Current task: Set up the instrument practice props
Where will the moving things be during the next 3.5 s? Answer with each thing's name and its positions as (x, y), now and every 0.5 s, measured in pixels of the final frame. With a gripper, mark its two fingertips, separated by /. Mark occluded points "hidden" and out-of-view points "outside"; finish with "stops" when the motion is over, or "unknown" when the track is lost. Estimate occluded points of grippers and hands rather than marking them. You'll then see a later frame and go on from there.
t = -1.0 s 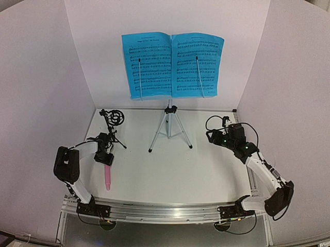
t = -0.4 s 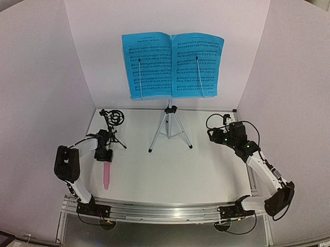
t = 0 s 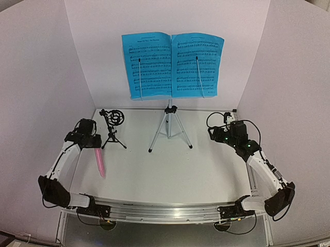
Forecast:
pink toy microphone: (99, 159) (90, 109) (105, 100) (109, 108) (113, 118) (115, 121) stops
left gripper: (93, 147)/(101, 146) (84, 103)/(93, 100) (99, 94)/(108, 91) (105, 103)/(114, 102) (107, 102)/(118, 108) (78, 104)/(94, 105) (81, 126)/(93, 125) (98, 147)/(103, 145)
right gripper: (211, 139)/(208, 130) (214, 138)/(211, 129) (216, 139)/(212, 129) (215, 139)/(212, 129) (213, 139)/(210, 130) (216, 140)/(213, 131) (220, 152)/(218, 142) (222, 163)/(220, 152)

